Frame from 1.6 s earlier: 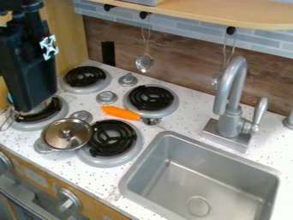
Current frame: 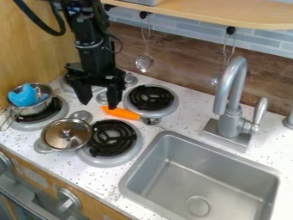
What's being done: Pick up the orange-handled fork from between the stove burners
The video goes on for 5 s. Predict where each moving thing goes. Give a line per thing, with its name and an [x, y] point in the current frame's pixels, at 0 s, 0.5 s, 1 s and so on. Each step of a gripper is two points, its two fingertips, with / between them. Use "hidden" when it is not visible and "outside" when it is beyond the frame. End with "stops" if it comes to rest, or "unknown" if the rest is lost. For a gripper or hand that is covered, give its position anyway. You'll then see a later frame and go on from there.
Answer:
black robot gripper: [85, 104]/[112, 109] [88, 101]/[115, 105] [91, 98]/[118, 101] [95, 100]/[121, 101] [99, 106]/[124, 103] [104, 111]/[126, 105] [107, 114]/[127, 106] [107, 112]/[127, 104] [108, 109]/[126, 102] [100, 116]/[118, 108] [96, 120]/[114, 111]

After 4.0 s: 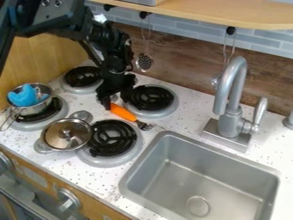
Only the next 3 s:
orange-handled fork: [130, 117] [129, 116] [129, 116] [130, 116] [135, 120] [120, 123] [106, 125]
black robot gripper: [108, 109]/[126, 102] [100, 116]/[118, 108] [96, 120]/[114, 111] [98, 120]/[114, 111] [108, 112]/[123, 107] [105, 103]/[115, 101] [101, 94]/[107, 94]

